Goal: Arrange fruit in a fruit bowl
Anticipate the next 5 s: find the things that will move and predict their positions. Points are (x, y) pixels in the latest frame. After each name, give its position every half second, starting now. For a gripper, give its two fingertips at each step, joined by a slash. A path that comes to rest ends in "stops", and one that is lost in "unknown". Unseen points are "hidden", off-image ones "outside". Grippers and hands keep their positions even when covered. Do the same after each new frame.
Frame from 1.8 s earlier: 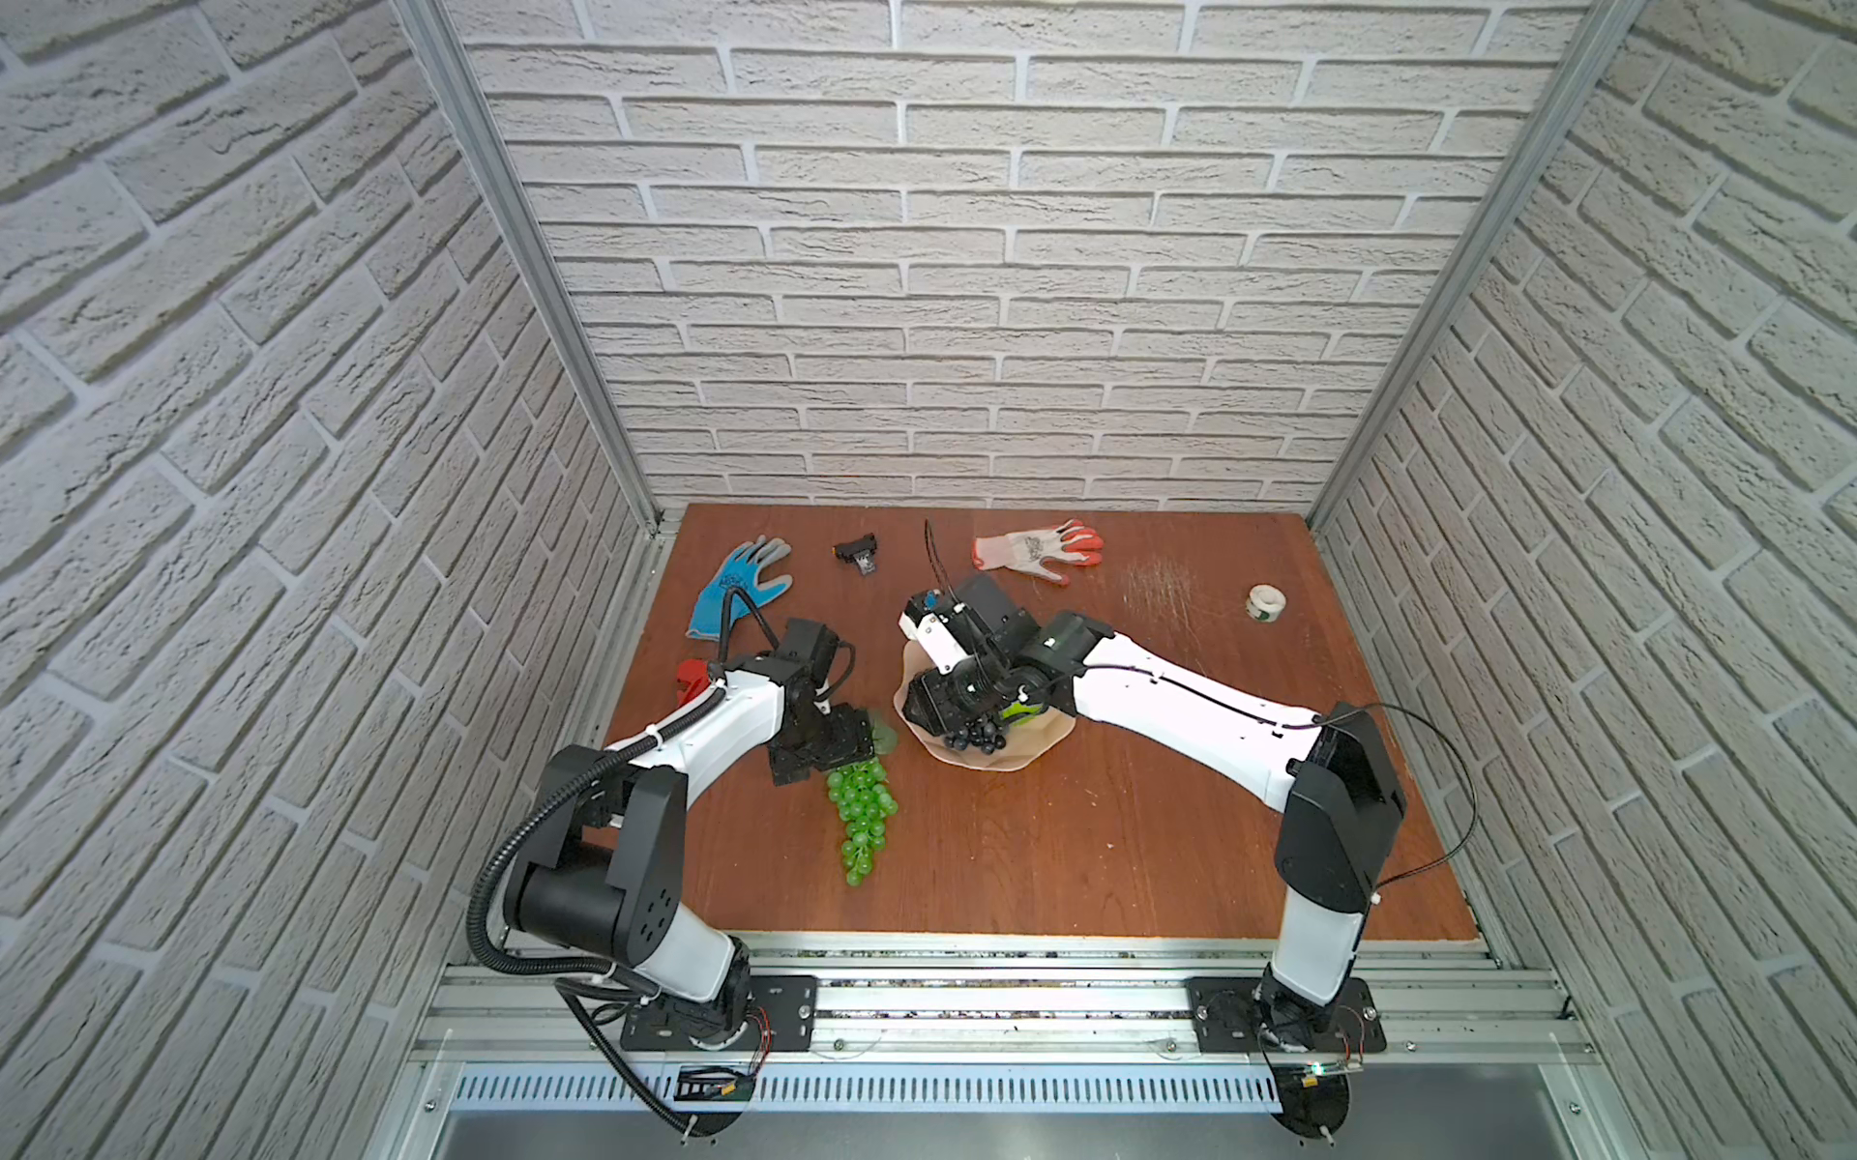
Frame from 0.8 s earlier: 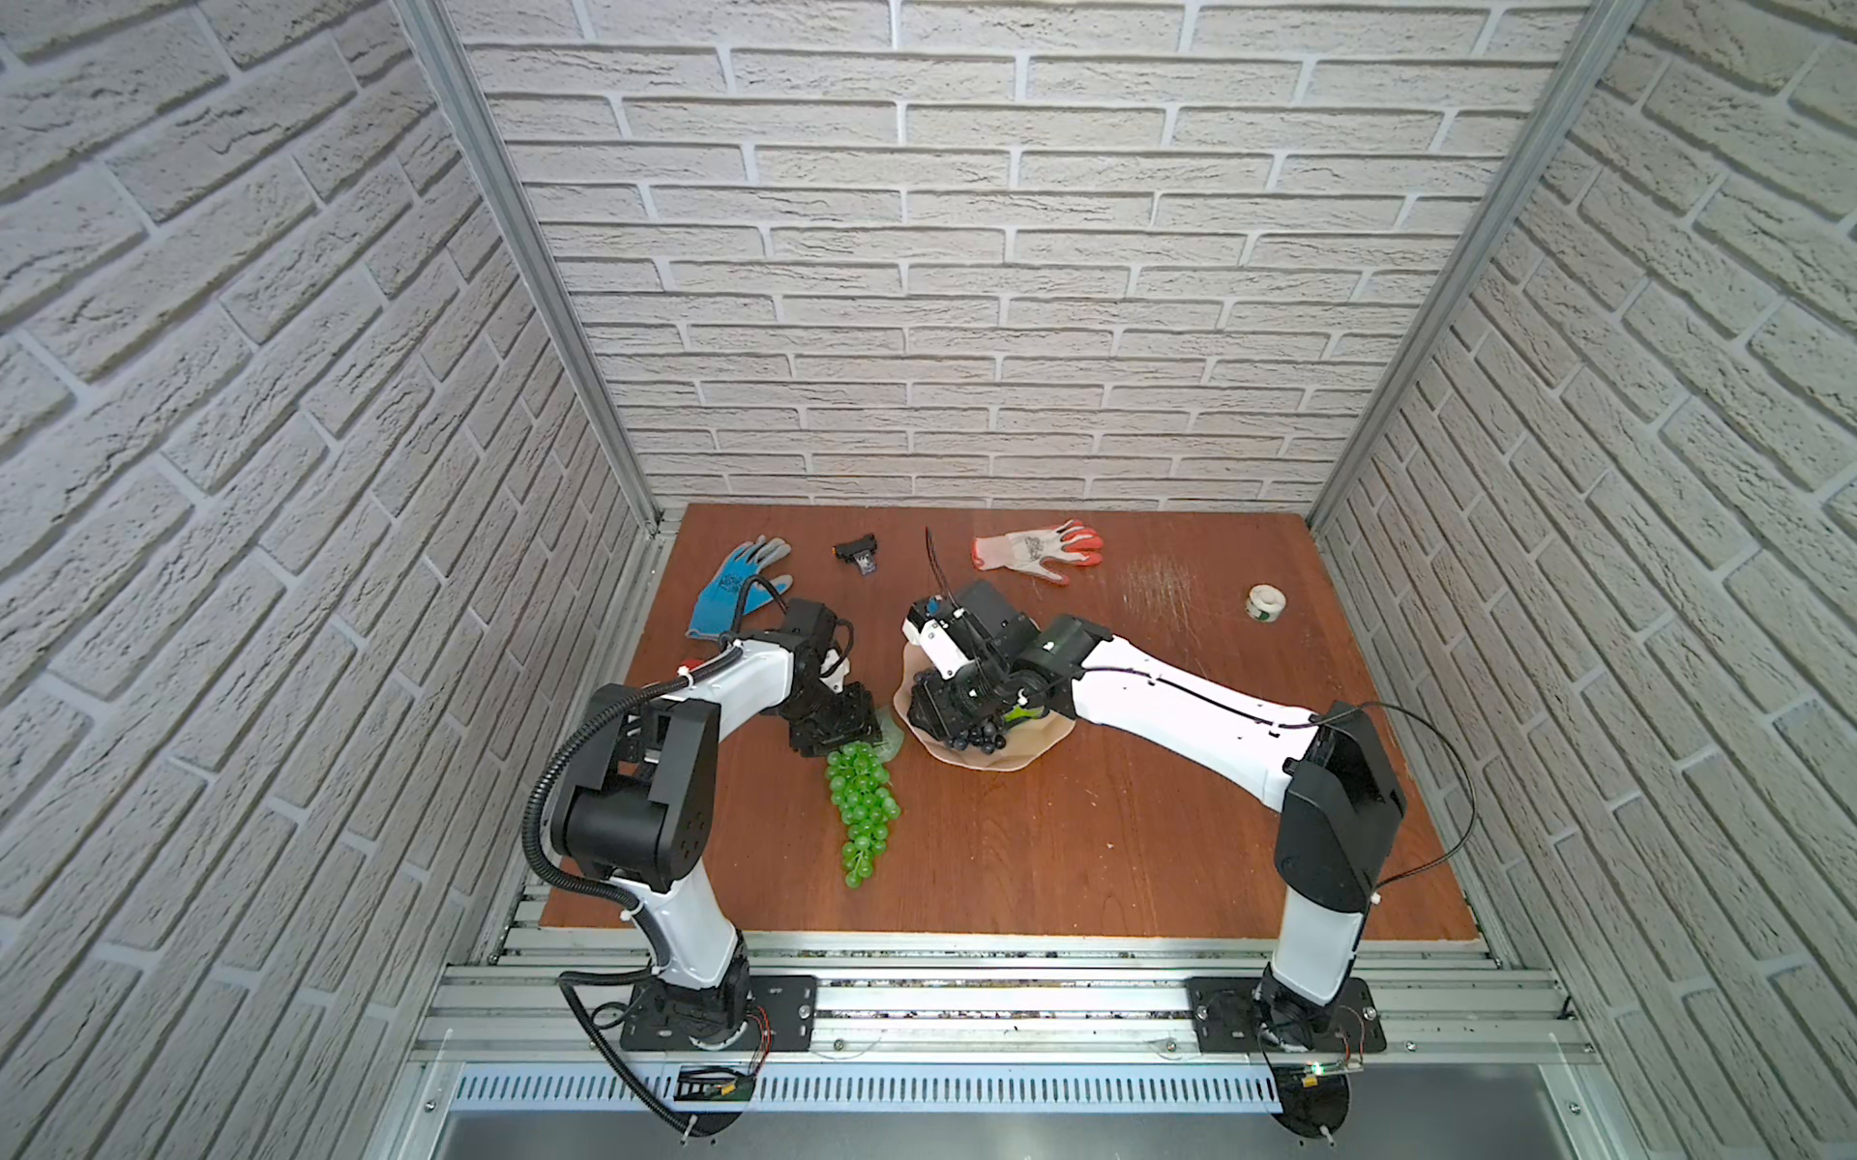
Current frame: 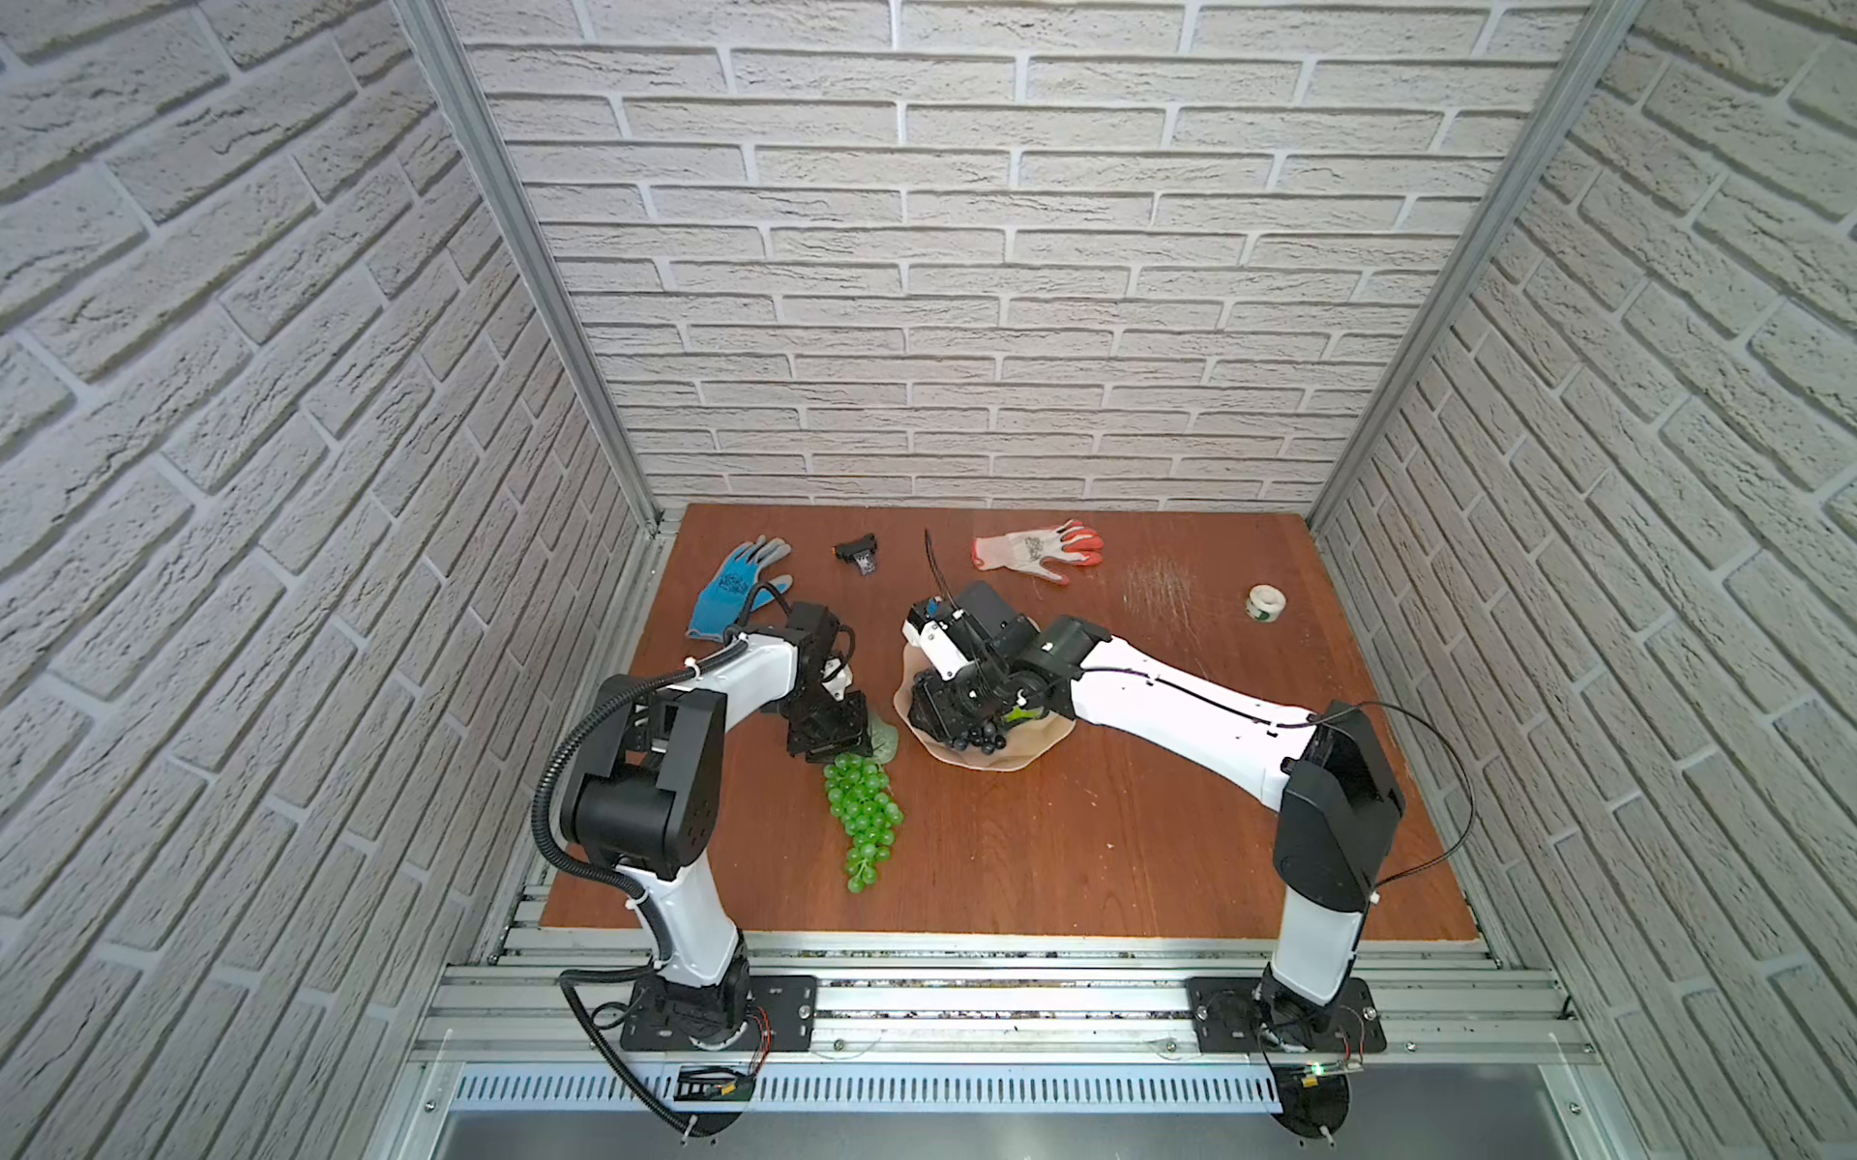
green grape bunch: (865, 806) (863, 802) (856, 780) (853, 731) (850, 670) (894, 618) (986, 579) (1028, 578) (1036, 598) (1042, 616) (1022, 635)
left gripper: (868, 745)/(868, 731) (861, 734)/(859, 722) (853, 713)/(850, 702) (844, 690)/(841, 679) (841, 632)/(839, 621) (888, 577)/(885, 565) (985, 538)/(979, 527) (1026, 540)/(1020, 529) (1034, 561)/(1029, 549) (1039, 578)/(1034, 567) (1009, 599)/(1003, 588)
right gripper: (934, 731)/(911, 702) (936, 731)/(913, 702) (937, 731)/(914, 702) (940, 728)/(917, 699) (969, 719)/(949, 687) (1039, 716)/(1021, 679) (1073, 728)/(1053, 691) (1085, 737)/(1068, 699) stops

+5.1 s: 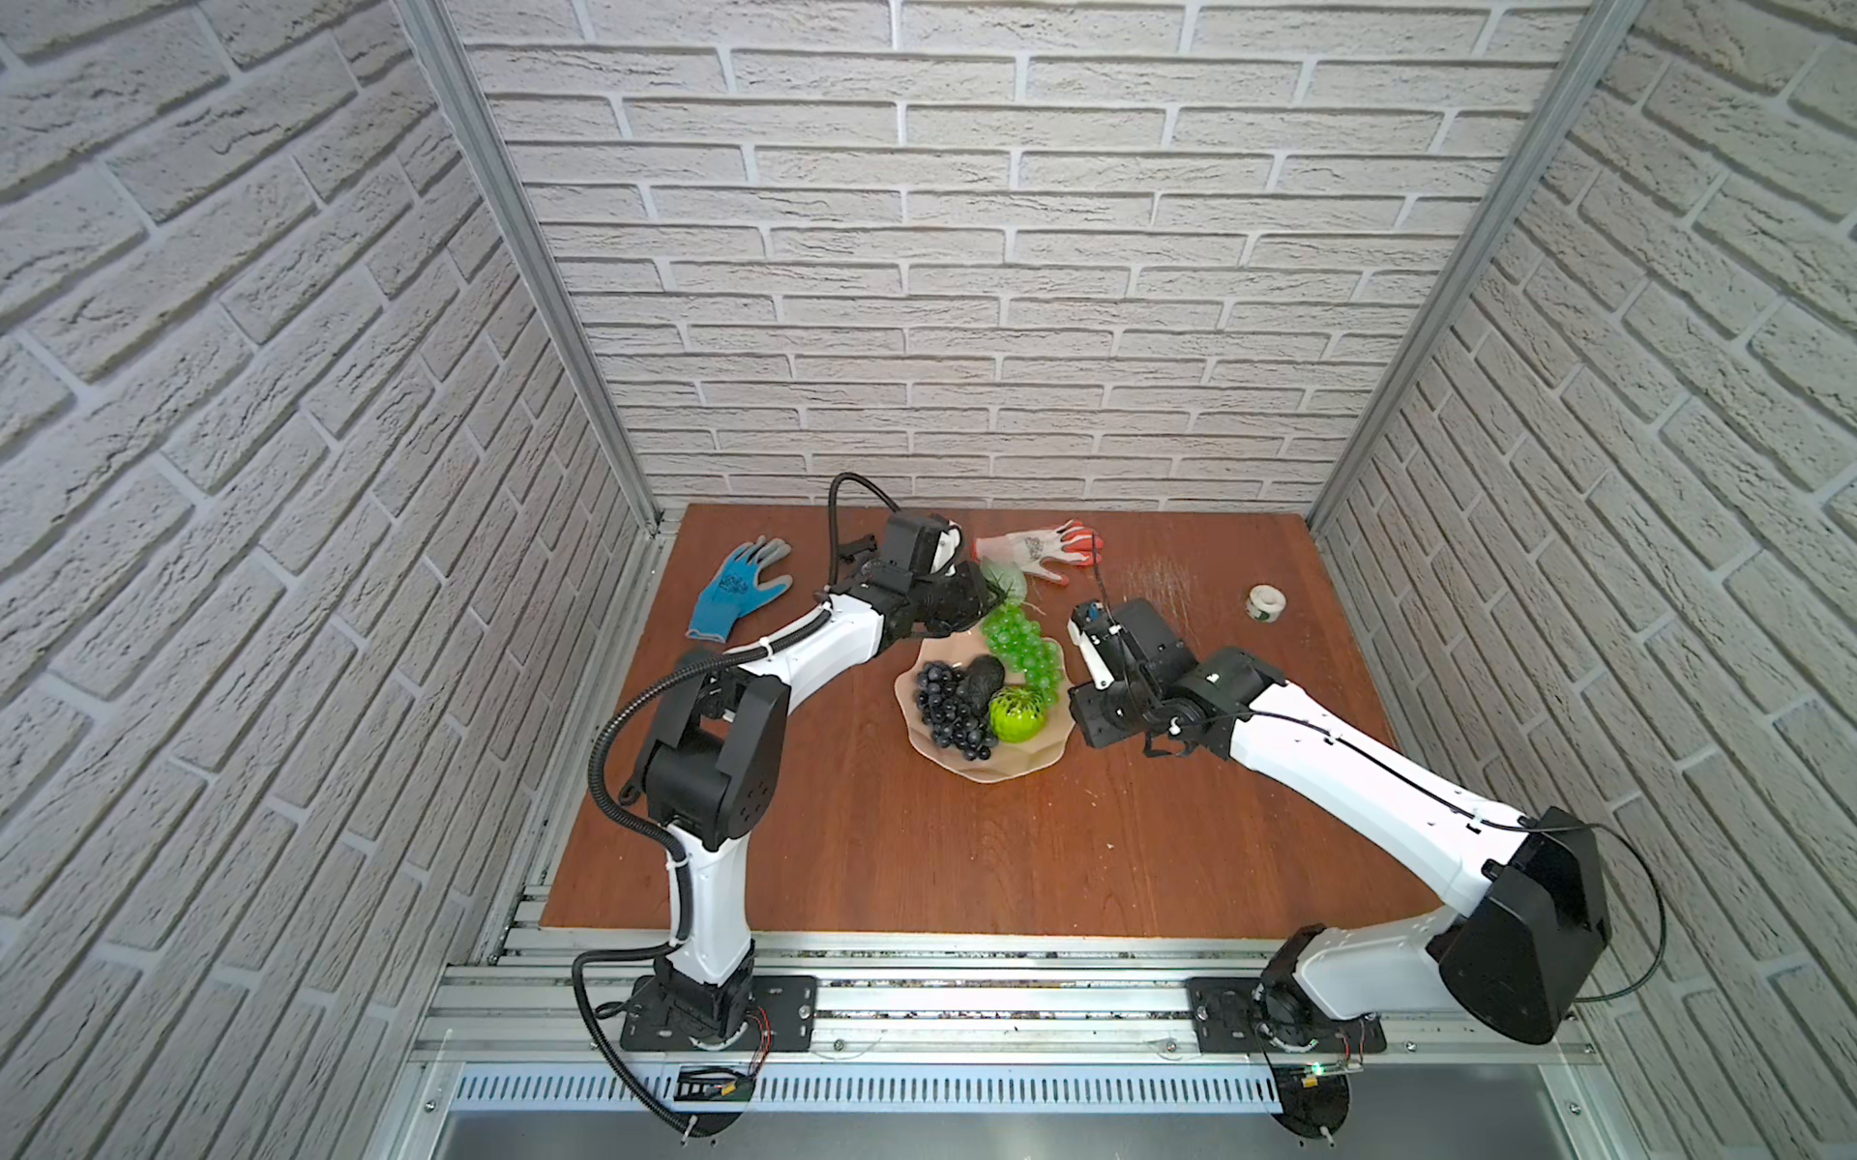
left gripper: (1004, 603)/(998, 592) (986, 609)/(981, 597) (981, 623)/(975, 612) (972, 634)/(969, 620) (964, 641)/(961, 618) (935, 637)/(928, 603) (843, 644)/(832, 604) (780, 706)/(771, 668) stops
right gripper: (1088, 742)/(1071, 702) (1074, 739)/(1056, 702) (1056, 719)/(1039, 681) (1036, 685)/(1019, 651) (1028, 670)/(1010, 638) (1025, 665)/(1007, 632) (1053, 670)/(1037, 632) (1124, 684)/(1114, 646) (1156, 713)/(1149, 675) (1167, 728)/(1166, 689) (1166, 731)/(1166, 690)

